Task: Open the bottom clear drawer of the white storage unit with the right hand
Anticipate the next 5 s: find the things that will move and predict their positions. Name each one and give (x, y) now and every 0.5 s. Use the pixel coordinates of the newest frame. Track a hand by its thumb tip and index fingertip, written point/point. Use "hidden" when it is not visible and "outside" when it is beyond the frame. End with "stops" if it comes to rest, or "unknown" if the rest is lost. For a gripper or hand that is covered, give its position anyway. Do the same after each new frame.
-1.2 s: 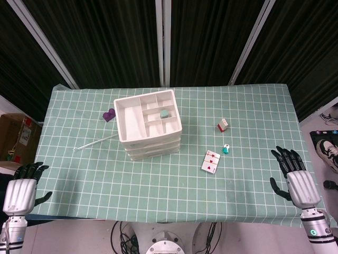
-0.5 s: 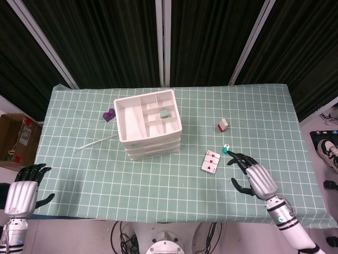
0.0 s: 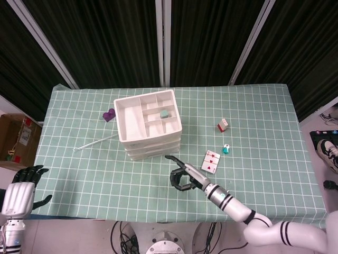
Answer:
clear plastic drawer: (152, 146) (152, 146) (151, 145) (148, 146) (148, 150) (148, 152) (148, 152) (149, 155) (151, 167) stops
left robot hand: (51, 196)/(49, 169) (50, 195)/(46, 169) (48, 195)/(44, 169) (47, 196)/(44, 170) (49, 195)/(46, 169) (49, 194)/(46, 168) (50, 194)/(47, 169) (50, 195)/(47, 170) (50, 194)/(47, 170) (48, 196)/(44, 171) (46, 198)/(42, 173)
right robot hand: (177, 187)/(165, 157) (160, 178)/(151, 151) (153, 174)/(144, 150) (152, 174)/(141, 153) (157, 185)/(145, 162) (167, 191)/(153, 165) (172, 178)/(161, 153) (175, 180)/(162, 161) (181, 191)/(167, 174) (180, 185)/(166, 168) (161, 172)/(151, 164)

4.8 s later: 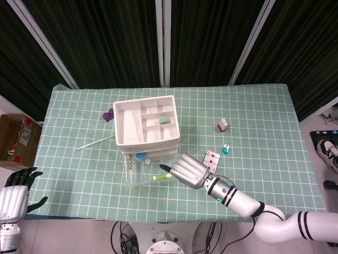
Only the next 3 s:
right robot hand: (172, 176)/(160, 166) (144, 166)/(138, 160) (142, 168)/(137, 164) (141, 168)/(136, 165) (139, 170)/(133, 166) (185, 162)/(176, 153) (196, 170)/(186, 161)

